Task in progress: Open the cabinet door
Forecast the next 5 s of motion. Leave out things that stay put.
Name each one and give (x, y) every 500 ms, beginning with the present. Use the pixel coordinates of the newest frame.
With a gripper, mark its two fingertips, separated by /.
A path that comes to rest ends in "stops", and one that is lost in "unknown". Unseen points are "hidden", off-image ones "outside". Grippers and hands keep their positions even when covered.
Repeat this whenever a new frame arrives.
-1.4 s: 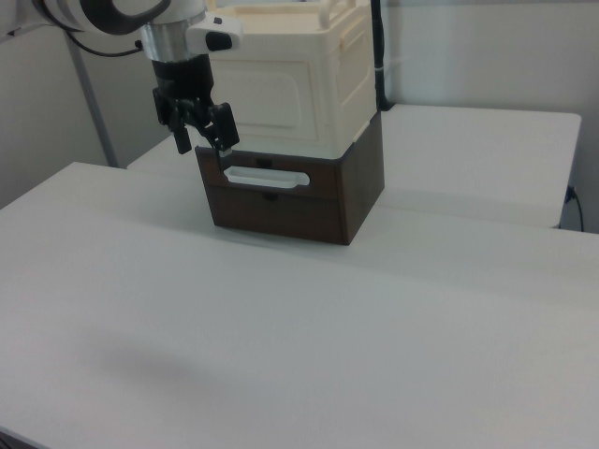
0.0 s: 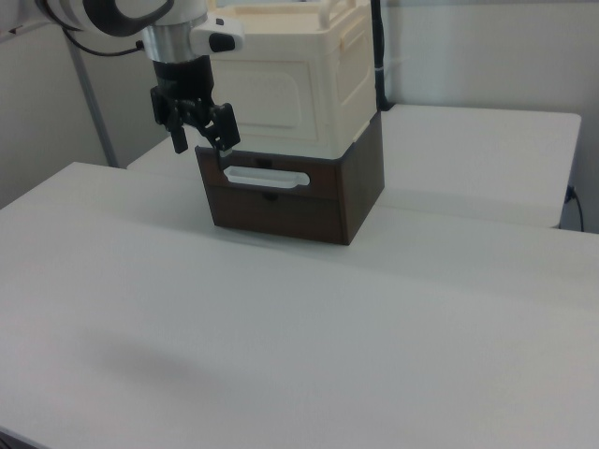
cream cabinet door with orange handle: (256, 98) (256, 98) (256, 98) (256, 98) (256, 98) (256, 98) (254, 99) (252, 104) (250, 113) (254, 122) (265, 128)
gripper: (224, 168)/(185, 152) (233, 155)/(194, 141) (235, 125)/(196, 116) (226, 112)/(188, 106) (214, 95)/(179, 90) (211, 96)/(191, 94) (205, 95)/(199, 94) (194, 103)/(188, 103) (185, 130)/(178, 128) (192, 161)/(153, 151) (189, 169)/(148, 156)

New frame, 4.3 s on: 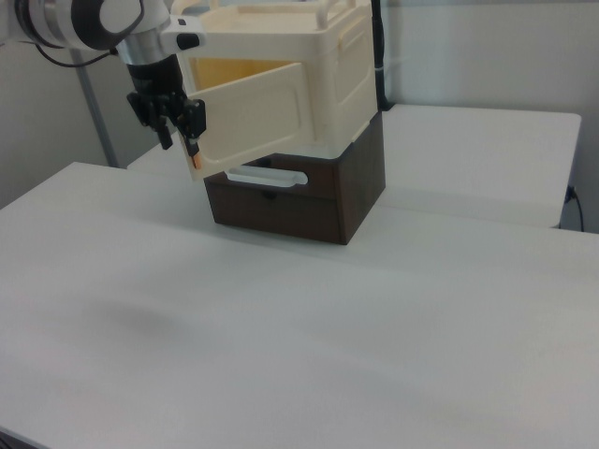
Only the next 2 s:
cream cabinet door with orange handle: (249, 119) (260, 125) (270, 130) (279, 132) (279, 132)
gripper: (194, 154)/(171, 148) (191, 168)/(150, 155) (190, 175)/(149, 162) (199, 176)/(157, 163) (202, 179)/(160, 166)

